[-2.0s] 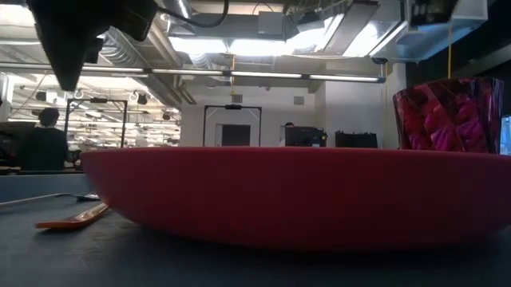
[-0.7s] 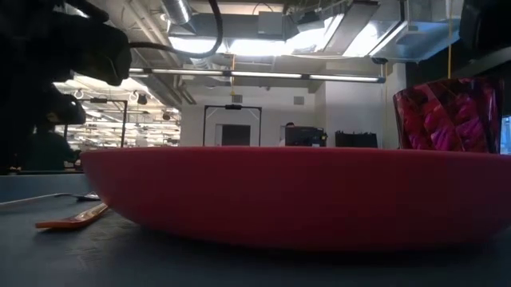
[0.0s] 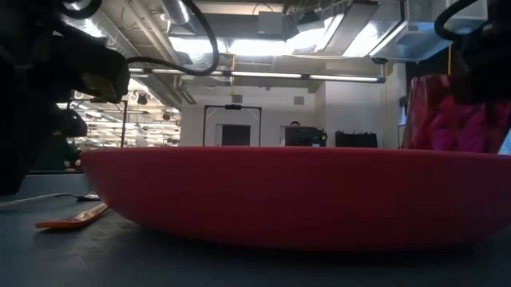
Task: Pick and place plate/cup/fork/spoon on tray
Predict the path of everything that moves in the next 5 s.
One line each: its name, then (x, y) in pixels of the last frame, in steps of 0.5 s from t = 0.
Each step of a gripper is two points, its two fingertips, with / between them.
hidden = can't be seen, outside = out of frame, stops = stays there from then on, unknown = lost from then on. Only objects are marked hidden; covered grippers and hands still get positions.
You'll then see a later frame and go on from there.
grey-blue tray: (267, 233) (267, 233) (267, 233) (267, 233) (267, 233) (268, 232) (269, 231) (269, 229) (269, 224) (268, 215) (268, 206)
red plate: (308, 198) (305, 197) (305, 197) (305, 197) (305, 197) (307, 196) (310, 194) (310, 191) (302, 183) (295, 179) (285, 177)
magenta textured cup: (452, 140) (431, 137) (400, 143) (395, 144) (394, 144) (392, 145) (389, 146) (382, 147) (367, 150) (357, 152) (352, 153)
metal fork with pale handle: (50, 199) (50, 199) (50, 199) (50, 199) (50, 199) (52, 198) (57, 197) (64, 196) (86, 193) (113, 189) (133, 186)
spoon with orange handle: (88, 214) (88, 214) (88, 214) (88, 214) (88, 214) (95, 212) (106, 209) (121, 206) (145, 197) (159, 190) (168, 185)
robot's left gripper: (0, 195)/(0, 195) (33, 198)/(33, 198) (34, 198)/(34, 198) (33, 198)/(33, 198) (23, 209)/(23, 209) (23, 212)/(23, 212) (27, 213)/(27, 213) (52, 211)/(52, 211) (68, 213)/(68, 213) (91, 209)/(91, 209) (102, 206)/(102, 206)
robot's right gripper: outside outside outside outside outside outside outside outside (483, 222)/(483, 222) (453, 215)/(453, 215) (438, 212)/(438, 212)

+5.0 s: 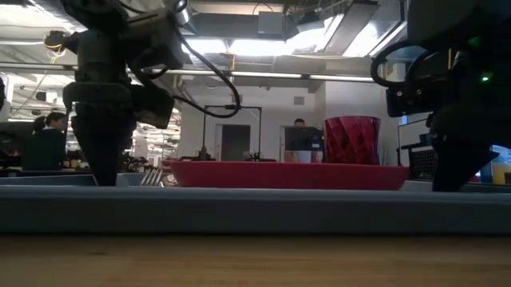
red plate: (285, 177) (286, 176) (284, 176) (278, 176) (273, 175) stops
magenta textured cup: (352, 153) (355, 154) (355, 154) (349, 154) (343, 155) stops
metal fork with pale handle: (133, 186) (149, 184) (159, 183) stops
robot's left gripper: (102, 206)/(102, 206) (118, 202)/(118, 202) (125, 200)/(125, 200) (134, 193)/(134, 193) (144, 160)/(144, 160) (165, 65)/(165, 65) (137, 4)/(137, 4) (109, 8)/(109, 8) (106, 12)/(106, 12) (106, 1)/(106, 1) (117, 40)/(117, 40)
robot's right gripper: (438, 212)/(438, 212) (436, 211)/(436, 211) (423, 208)/(423, 208) (411, 201)/(411, 201) (402, 162)/(402, 162) (379, 34)/(379, 34) outside (429, 1)/(429, 1) (444, 4)/(444, 4) outside (474, 10)/(474, 10)

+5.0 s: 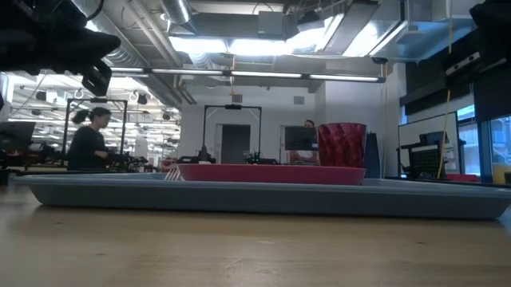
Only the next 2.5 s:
robot's left gripper: (117, 40)/(117, 40) (111, 57)/(111, 57) (123, 66)/(123, 66) stops
robot's right gripper: (474, 10)/(474, 10) (470, 36)/(467, 38) stops

